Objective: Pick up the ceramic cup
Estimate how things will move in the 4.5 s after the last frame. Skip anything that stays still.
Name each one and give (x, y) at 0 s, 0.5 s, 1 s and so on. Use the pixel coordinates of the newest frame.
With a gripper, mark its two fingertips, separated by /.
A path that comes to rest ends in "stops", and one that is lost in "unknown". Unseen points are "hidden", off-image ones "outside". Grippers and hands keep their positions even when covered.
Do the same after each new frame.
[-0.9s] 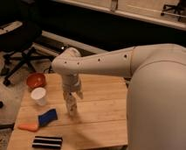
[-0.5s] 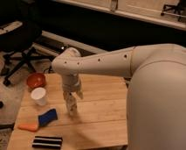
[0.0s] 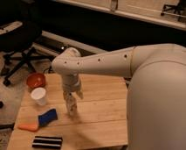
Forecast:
white cup: (39, 96) (39, 96) (39, 96) (39, 96) (39, 96) (39, 96) (39, 96) (39, 96) (40, 96) (42, 90)
robot's right gripper: (65, 98)/(83, 96) (65, 98)/(83, 96) (65, 98)/(83, 96) (60, 90)/(79, 87) (50, 78)/(69, 74) (45, 77)/(62, 73) (44, 85)/(60, 81) (41, 91)/(56, 87) (42, 96)/(52, 92) (48, 89)/(49, 89)

